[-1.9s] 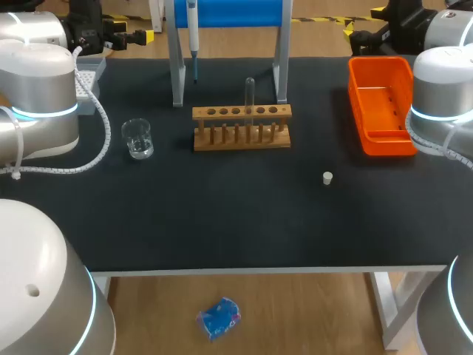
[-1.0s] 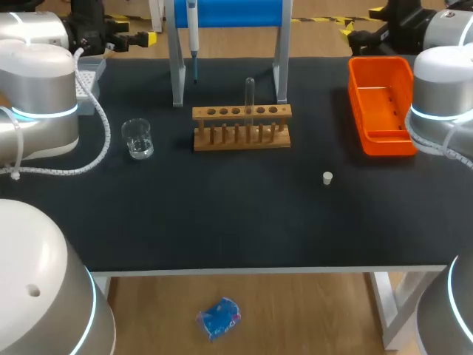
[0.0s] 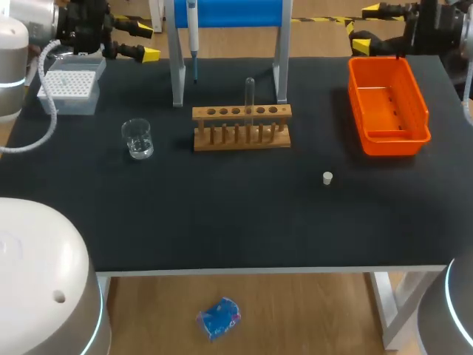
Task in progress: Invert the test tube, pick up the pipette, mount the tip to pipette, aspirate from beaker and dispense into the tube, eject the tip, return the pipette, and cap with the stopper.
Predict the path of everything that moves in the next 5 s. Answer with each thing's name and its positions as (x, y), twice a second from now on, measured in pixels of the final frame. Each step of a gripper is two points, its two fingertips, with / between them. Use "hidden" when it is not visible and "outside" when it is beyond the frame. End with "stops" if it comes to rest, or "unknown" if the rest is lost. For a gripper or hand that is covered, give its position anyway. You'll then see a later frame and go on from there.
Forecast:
robot's left gripper: (154, 34)/(159, 53) (168, 50)/(176, 74) (174, 58)/(184, 82) (197, 72)/(204, 97) (202, 77)/(211, 102) stops
robot's right gripper: (350, 42)/(357, 15) (337, 84)/(337, 57) (329, 97)/(327, 67) (308, 108)/(305, 80) (279, 108)/(274, 82) (256, 105)/(249, 81) (244, 101)/(239, 85) (240, 96)/(238, 90) (240, 94)/(238, 89) (239, 89)/(238, 84) (241, 84)/(240, 79)

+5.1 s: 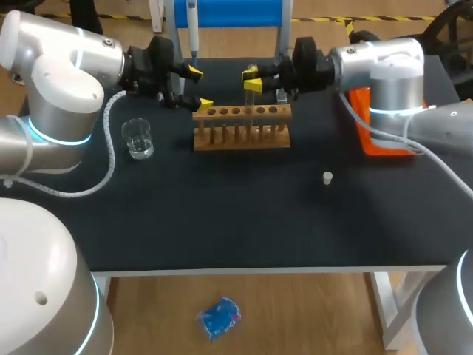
clear glass test tube: (250, 95) (254, 87) (264, 79) (270, 77) (276, 77) (282, 73) (284, 74) (274, 91) (267, 99) (262, 101) (262, 102)
robot's left gripper: (202, 77)/(211, 102) (202, 77)/(211, 102) (210, 59)/(217, 91) (210, 57)/(216, 96) (223, 59)/(222, 101) (227, 68)/(221, 102) (230, 72)/(229, 98) (253, 96)/(250, 121) (270, 104)/(264, 128) (272, 101)/(267, 124) (273, 105)/(269, 121)
robot's right gripper: (241, 84)/(240, 78) (243, 75)/(241, 69) (256, 54)/(253, 50) (262, 49)/(260, 47) (270, 38)/(267, 42) (271, 39)/(269, 47) (271, 42)/(271, 50) (261, 62)/(261, 69) (253, 69)/(253, 76) (248, 73)/(248, 79) (248, 74)/(248, 81)

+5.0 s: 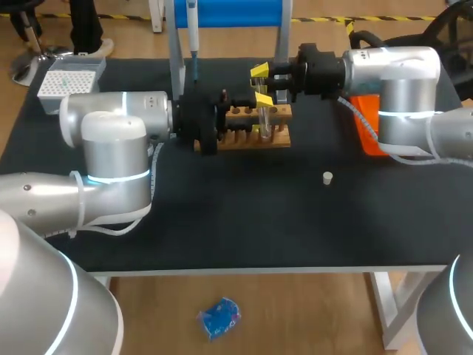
clear glass test tube: (262, 102) (262, 103) (262, 104) (256, 100) (237, 90) (236, 91) (238, 84) (242, 84) (246, 82) (250, 80) (251, 79)
robot's left gripper: (273, 105)/(269, 121) (274, 108)/(271, 121) (273, 113)/(272, 119) (267, 106)/(266, 113) (248, 92)/(248, 101) (249, 87)/(250, 97) (249, 75)/(250, 85) (256, 70)/(258, 78) (263, 70)/(265, 77) (261, 66)/(262, 73) (260, 63)/(261, 69)
robot's right gripper: (248, 74)/(248, 81) (249, 74)/(249, 81) (249, 75)/(248, 82) (259, 60)/(258, 81) (274, 56)/(272, 68) (276, 74)/(275, 70) (282, 92)/(282, 72) (293, 117)/(287, 86) (297, 127)/(290, 97) (289, 122)/(284, 96) (289, 121)/(283, 95)

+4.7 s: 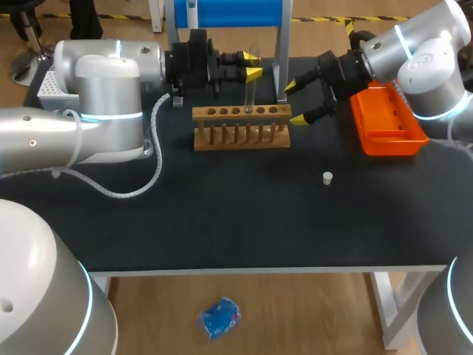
clear glass test tube: (251, 79) (251, 79) (251, 80) (251, 81) (251, 83) (251, 87) (250, 90) (250, 94) (249, 97) stops
robot's left gripper: (261, 62)/(262, 68) (260, 63)/(261, 69) (259, 63)/(261, 69) (260, 65)/(261, 72) (259, 67)/(260, 73) (259, 70)/(261, 76) (258, 75)/(259, 81) (257, 80)/(258, 85) (256, 83)/(257, 88) (256, 86)/(257, 92) (248, 75)/(254, 94)

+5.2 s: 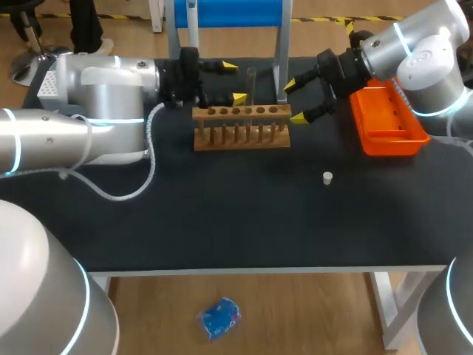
robot's left gripper: (237, 70)/(246, 94) (194, 66)/(210, 87) (178, 66)/(197, 87) (127, 61)/(151, 76) (75, 61)/(102, 71) (79, 61)/(108, 71) (69, 64)/(96, 68) (58, 69)/(84, 68) (52, 70)/(80, 71) (46, 72)/(73, 75) (43, 71)/(71, 76)
robot's right gripper: (289, 121)/(283, 95) (289, 121)/(283, 95) (289, 120)/(283, 94) (298, 117)/(293, 89) (306, 162)/(298, 128) (311, 174)/(302, 139) (311, 188)/(299, 156) stops

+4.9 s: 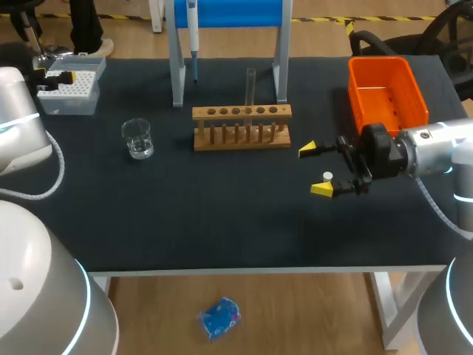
robot's left gripper: (46, 71)/(73, 74) (46, 75)/(70, 82) (55, 75)/(67, 80) (58, 76)/(68, 80) (61, 77)/(69, 81) (63, 78)/(69, 81) (65, 79)/(67, 80) (63, 79)/(65, 80) (61, 77)/(63, 78) (60, 72)/(62, 73) (56, 62)/(58, 63)

